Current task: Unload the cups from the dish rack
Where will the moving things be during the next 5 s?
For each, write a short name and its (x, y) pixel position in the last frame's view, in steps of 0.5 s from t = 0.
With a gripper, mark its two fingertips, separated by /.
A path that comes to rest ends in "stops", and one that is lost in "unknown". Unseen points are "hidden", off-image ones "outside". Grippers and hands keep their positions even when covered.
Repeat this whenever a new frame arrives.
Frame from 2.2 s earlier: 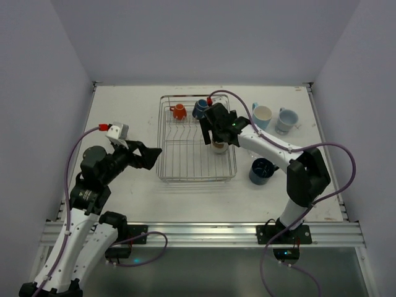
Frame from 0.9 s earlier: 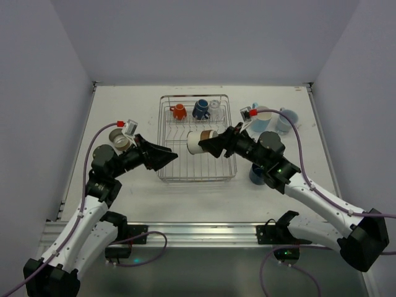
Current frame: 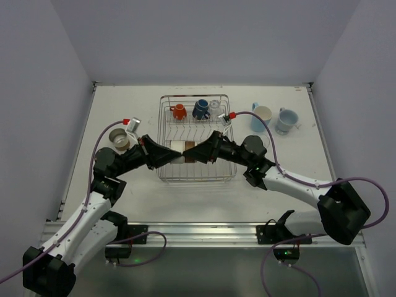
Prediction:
cream cup with brown band: (184, 152) (169, 110) hidden (118, 127) (118, 133) (118, 134) (118, 134) hidden (118, 134) stops
robot's left gripper: (180, 153)/(180, 153) (155, 108)/(155, 108) (127, 121)/(127, 121) (121, 124)/(121, 124) (124, 127)/(124, 127) (121, 130)/(128, 128) (115, 113)/(135, 107) (138, 145)/(158, 148) (149, 152)/(166, 159) stops
robot's right gripper: (183, 153)/(186, 152) (195, 160)/(202, 155) (205, 165)/(218, 158) (206, 168)/(219, 161) (206, 168)/(219, 162) (206, 168)/(219, 162) (203, 159)/(218, 155) (199, 114)/(212, 114) (207, 103)/(217, 103) (212, 107)/(223, 105) (207, 106)/(223, 101)

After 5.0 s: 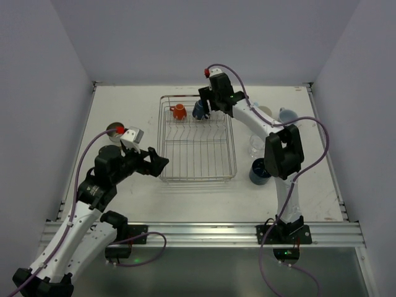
small dark blue mug: (200, 110) (200, 110) (200, 110) (200, 110) (198, 108) (191, 103) (182, 150) (168, 146) (150, 140) (134, 158) (135, 155)
robot's left gripper: (150, 154)/(168, 160) (149, 153)/(167, 159) (149, 153)/(167, 159) (148, 153)/(166, 158) (146, 152)/(164, 157) (160, 144)/(171, 148) (170, 149)/(175, 151) (175, 151)/(175, 152) (157, 139)/(158, 139) (143, 158)/(144, 158) (143, 155)/(144, 154)
robot's right gripper: (207, 106)/(223, 101) (193, 98)/(208, 91) (193, 107)/(207, 100) (193, 109)/(205, 103) (190, 107)/(202, 103) (192, 104)/(201, 103) (184, 143)/(186, 143) (174, 147)/(176, 148) (190, 142)/(191, 144) (199, 144)/(206, 142) (203, 147)/(215, 144)

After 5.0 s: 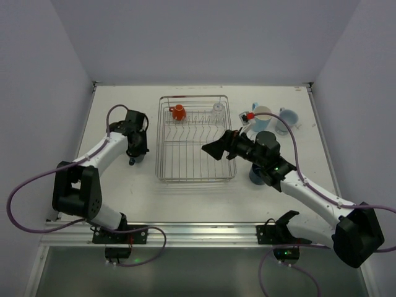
small clear glass: (218, 111) (218, 111) hidden (218, 111) (218, 111) (215, 109) (200, 108) (180, 143) (171, 142) (142, 143) hidden
robot's left gripper: (143, 154)/(144, 154) (135, 150)/(150, 149) (139, 138)/(157, 140) (147, 150)/(163, 157) (152, 153)/(168, 160) (153, 153)/(168, 160) (164, 149)/(176, 154) (179, 148)/(183, 150) (179, 143)/(180, 143) (141, 148)/(142, 148) (119, 156)/(120, 155)
robot's right gripper: (203, 147)/(215, 143) (202, 140)/(217, 138) (207, 112)/(217, 112) (213, 106)/(228, 105) (212, 107)/(224, 105) (211, 105)/(221, 104) (201, 103)/(210, 103) (184, 138)/(187, 137) (181, 140)/(182, 141) (197, 149)/(200, 147) (209, 155)/(219, 147)

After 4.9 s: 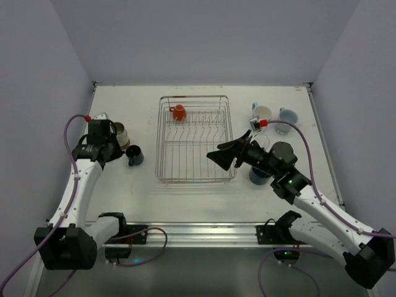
small orange mug: (179, 112) (179, 112) (179, 112) (179, 112) (179, 112) (179, 112) (179, 112) (178, 113) (176, 113) (171, 114) (180, 123)
wire dish rack: (196, 139) (196, 139) (196, 139) (196, 139) (196, 139) (196, 139) (196, 139) (195, 139) (195, 139) (192, 140) (200, 151)
robot's left gripper: (119, 154)/(120, 154) (121, 164)/(123, 163) (111, 162)/(125, 154) (124, 137)/(140, 135) (141, 141)/(156, 144) (147, 144)/(163, 149) (149, 146)/(165, 152) (147, 147)/(163, 153) (149, 147)/(165, 153) (150, 147)/(166, 153) (154, 147)/(170, 151)
robot's right gripper: (208, 154)/(217, 146) (213, 157)/(224, 149) (212, 155)/(224, 148) (203, 149)/(216, 146) (178, 110)/(192, 108) (172, 109)/(188, 106) (171, 111)/(185, 109) (176, 109)/(184, 109) (175, 114)/(187, 113) (176, 115)/(186, 114) (183, 126)/(195, 125)

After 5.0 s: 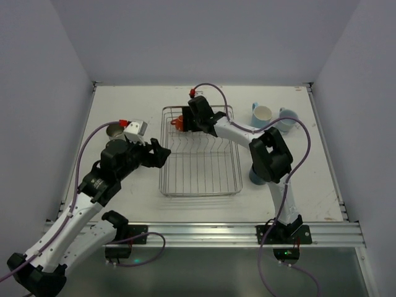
small orange mug: (180, 123) (182, 124) (180, 124) (181, 124) (181, 116) (189, 128) (194, 164) (184, 186) (184, 187) (185, 187) (186, 181)
robot's left gripper: (155, 147)/(170, 151) (149, 140)/(166, 144) (144, 139)/(161, 144) (147, 140)/(164, 145) (160, 140)/(173, 144) (176, 136)/(185, 137) (186, 132)/(191, 133) (175, 138)/(181, 140) (155, 141)/(163, 143) (141, 140)/(152, 142) (139, 140)/(150, 143)
robot's right gripper: (183, 126)/(196, 125) (172, 118)/(188, 116) (176, 120)/(186, 119) (178, 119)/(188, 118) (181, 106)/(190, 107) (190, 118)/(194, 120) (191, 123)/(191, 123) (198, 144)/(204, 144) (178, 181)/(196, 171) (176, 189)/(195, 178) (179, 189)/(191, 183)

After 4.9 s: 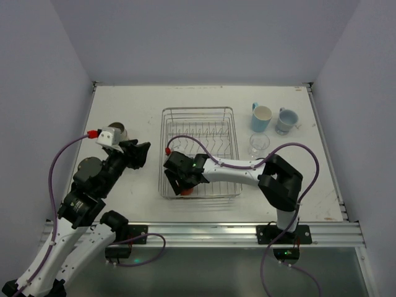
small orange mug: (186, 187) (187, 163) (191, 147) (192, 147) (192, 144) (192, 146) (192, 148) (191, 148) (190, 150) (193, 149) (195, 148)
robot's left gripper: (139, 140)/(150, 143) (141, 141)/(152, 144) (169, 152)/(176, 157) (179, 150)/(184, 158) (185, 151)/(189, 161) (181, 150)/(187, 160) (189, 154)/(193, 165) (196, 154)/(198, 159) (192, 155)/(195, 161) (190, 149)/(198, 163) (188, 151)/(196, 163)
robot's right gripper: (178, 190)/(192, 182) (176, 178)/(189, 172) (186, 146)/(195, 145) (187, 147)/(187, 148) (188, 143)/(186, 146) (188, 145)/(186, 149) (187, 145)/(186, 150) (187, 144)/(185, 150) (186, 147)/(184, 152) (188, 147)/(186, 152) (191, 146)/(188, 151)

